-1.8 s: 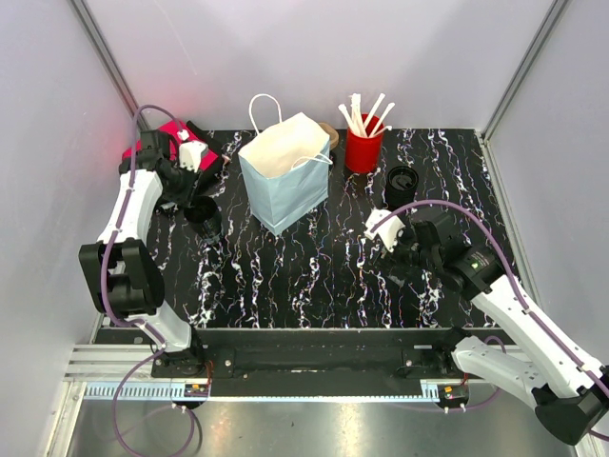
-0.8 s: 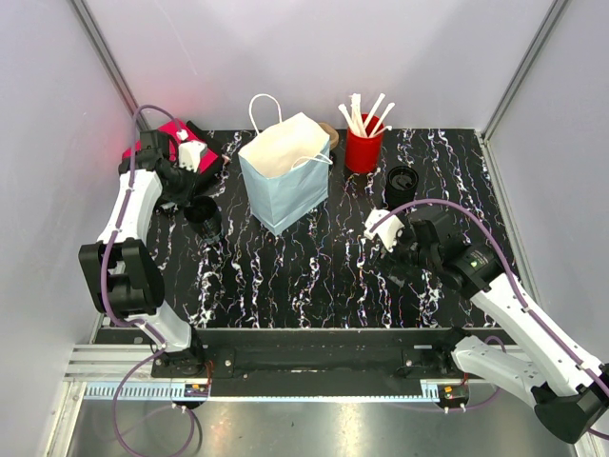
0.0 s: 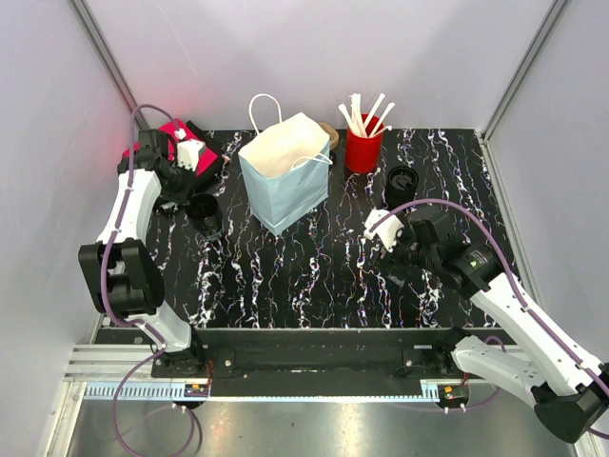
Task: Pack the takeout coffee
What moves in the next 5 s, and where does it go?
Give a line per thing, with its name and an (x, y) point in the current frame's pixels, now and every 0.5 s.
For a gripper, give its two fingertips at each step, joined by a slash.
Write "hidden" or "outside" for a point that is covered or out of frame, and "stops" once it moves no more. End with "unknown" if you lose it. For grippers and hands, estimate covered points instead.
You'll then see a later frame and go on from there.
black coffee cup: (204, 214) (203, 213) (202, 210) (201, 202) (200, 192) (200, 181) (252, 227) (305, 254) (345, 249) (367, 247) (367, 248)
robot's left gripper: (189, 201)/(189, 201) (188, 201)/(188, 201) (187, 199)/(187, 199) (183, 189)/(183, 189) (177, 172)/(177, 172) (181, 167)/(181, 167) (245, 210)/(245, 210) (303, 237)/(303, 237) (347, 232)/(347, 232) (363, 229)/(363, 229) (363, 231)/(363, 231)
robot's right gripper: (383, 267)/(398, 238) (383, 267)/(398, 239) (381, 268)/(396, 239) (380, 266)/(395, 238) (380, 266)/(394, 237) (384, 255)/(404, 226) (421, 203)/(455, 188) (448, 187)/(484, 182) stops

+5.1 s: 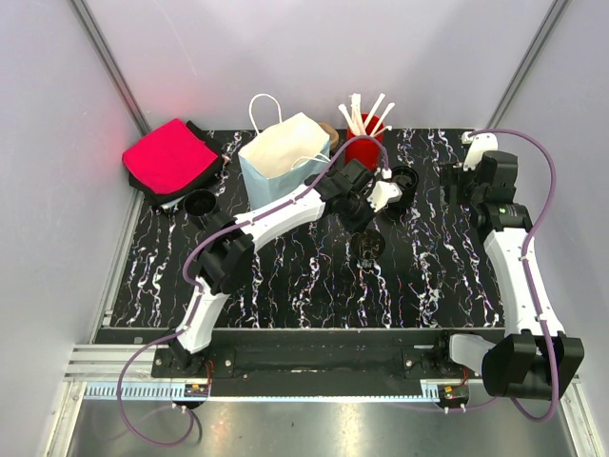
robot's left gripper: (363, 231)/(363, 232) (361, 224)/(367, 234) (337, 186)/(354, 211) (303, 199)/(319, 225) (302, 201)/(319, 226) (309, 205)/(325, 231) (310, 206)/(326, 232) (311, 208)/(327, 234) (311, 210)/(327, 235) (311, 210)/(327, 236) (308, 194)/(321, 225)
robot's right gripper: (448, 188)/(484, 184) (447, 188)/(483, 184) (428, 179)/(458, 174) (414, 176)/(439, 175) (414, 171)/(438, 170) (414, 171)/(437, 170) (413, 173)/(431, 173) (413, 174)/(424, 174) (413, 175)/(416, 175) (420, 170)/(421, 170) (412, 168)/(413, 168)

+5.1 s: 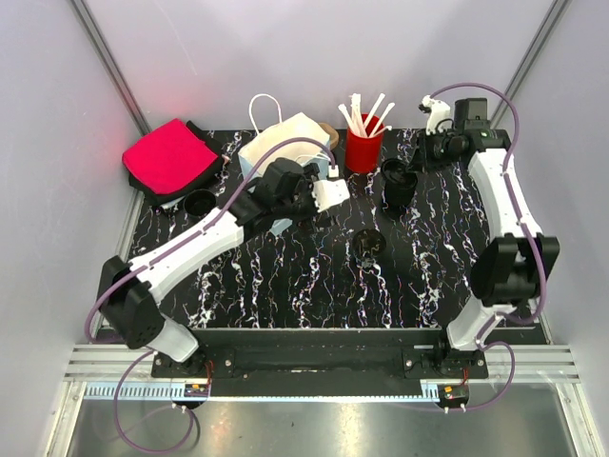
black cup lid: (397, 171) (373, 207) (356, 229) (347, 235) (347, 238) (344, 238) (339, 241) (334, 247) (349, 240) (358, 236) (362, 236)
robot's left gripper: (310, 188)/(322, 221) (327, 198)/(330, 236) (331, 215)/(324, 254) (338, 214)/(331, 253) (340, 219)/(333, 250) (341, 230)/(338, 243) (341, 234)/(340, 243) (337, 244)/(337, 251) (354, 239)/(355, 244) (363, 227)/(364, 228) (366, 233)/(367, 234)
robot's right gripper: (409, 170)/(410, 169) (367, 217)/(368, 216) (356, 218)/(356, 217) (342, 224)/(342, 223) (339, 225)/(339, 224) (338, 226)/(338, 225) (345, 224)/(344, 210) (385, 223)/(395, 198) (397, 260)/(403, 230) (379, 263)/(380, 237) (367, 266)/(364, 244)

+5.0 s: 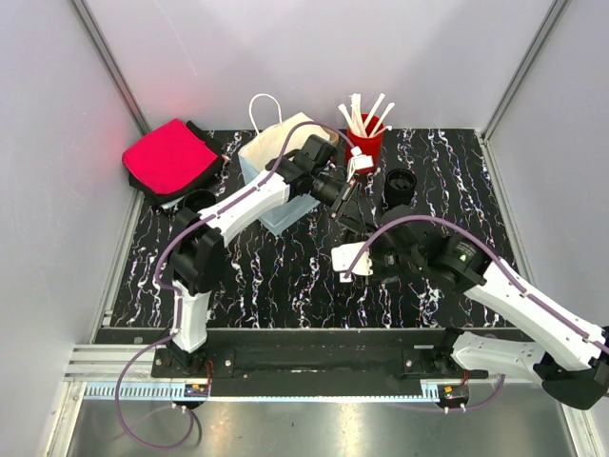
robot's left gripper: (366, 233)/(368, 234) (368, 232)/(369, 233) (368, 233)/(369, 233) (367, 232)/(369, 234) (356, 200)/(362, 213) (346, 198)/(359, 223) (325, 218)/(341, 241) (334, 225)/(350, 242) (336, 224)/(352, 235) (340, 222)/(355, 232) (340, 228)/(354, 237)
robot's right gripper: (366, 267)/(364, 244) (364, 264)/(362, 248) (364, 257)/(364, 251) (363, 253)/(363, 253) (375, 249)/(375, 249) (400, 238)/(400, 238) (384, 240)/(384, 240) (370, 244)/(370, 244) (368, 244)/(368, 244) stops

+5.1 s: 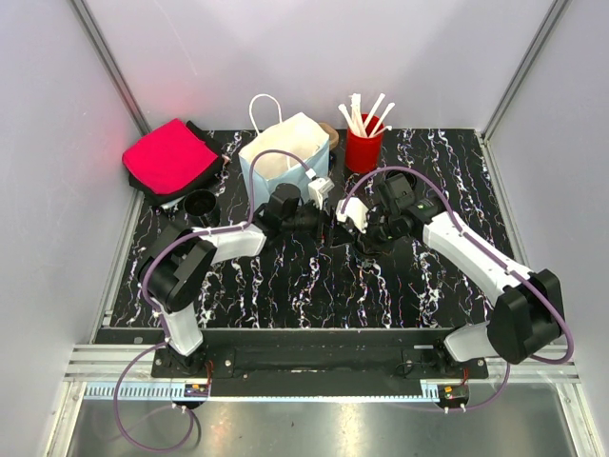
robot's left gripper: (340, 229)/(354, 238) (342, 228)/(355, 238) (342, 229)/(355, 238) (343, 229)/(356, 238) (352, 228)/(365, 235) (354, 231)/(367, 238) (354, 235)/(366, 240) (358, 235)/(366, 239) (359, 235)/(367, 239) stops
robot's right gripper: (366, 249)/(366, 249) (366, 251)/(366, 251) (365, 253)/(366, 249) (365, 252)/(370, 236) (383, 240)/(395, 222) (386, 241)/(399, 225) (390, 236)/(403, 224) (386, 237)/(392, 233) (385, 220)/(388, 219) (381, 225)/(383, 225) (377, 230)/(379, 230)

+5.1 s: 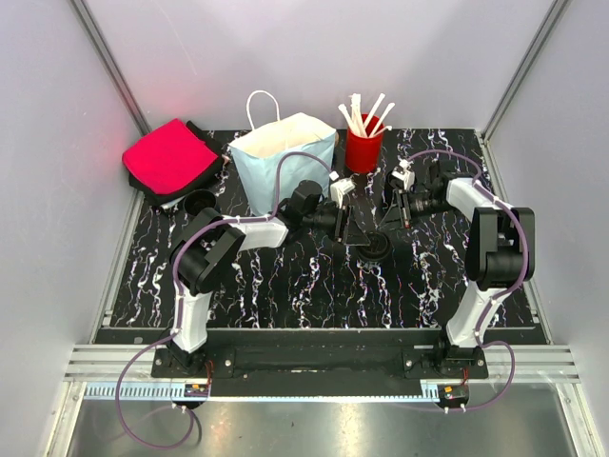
black coffee cup: (373, 249) (374, 251) (375, 252) (375, 252) (375, 252) (372, 250) (369, 250) (366, 249) (364, 247) (363, 245) (362, 242)
black cup lid: (374, 246) (375, 247) (377, 248) (377, 248) (377, 248) (373, 248) (370, 246) (367, 244) (365, 242) (364, 240) (362, 237)
robot's left gripper: (362, 238)/(370, 242) (363, 239)/(370, 243) (365, 239)/(372, 243) (365, 238)/(372, 243) (365, 238)/(372, 243) (364, 237)/(372, 242) (364, 235)/(371, 240) (363, 233)/(370, 238) (364, 232)/(370, 237) (363, 228)/(370, 233) (359, 224)/(365, 229)
robot's right gripper: (377, 231)/(379, 231) (378, 232)/(379, 232) (386, 229)/(390, 229) (393, 246)/(397, 245) (393, 252)/(396, 251) (388, 254)/(389, 254) (384, 253)/(386, 254) (380, 253)/(382, 254) (379, 254)/(381, 255) (379, 250)/(380, 250) (374, 245)/(376, 245)

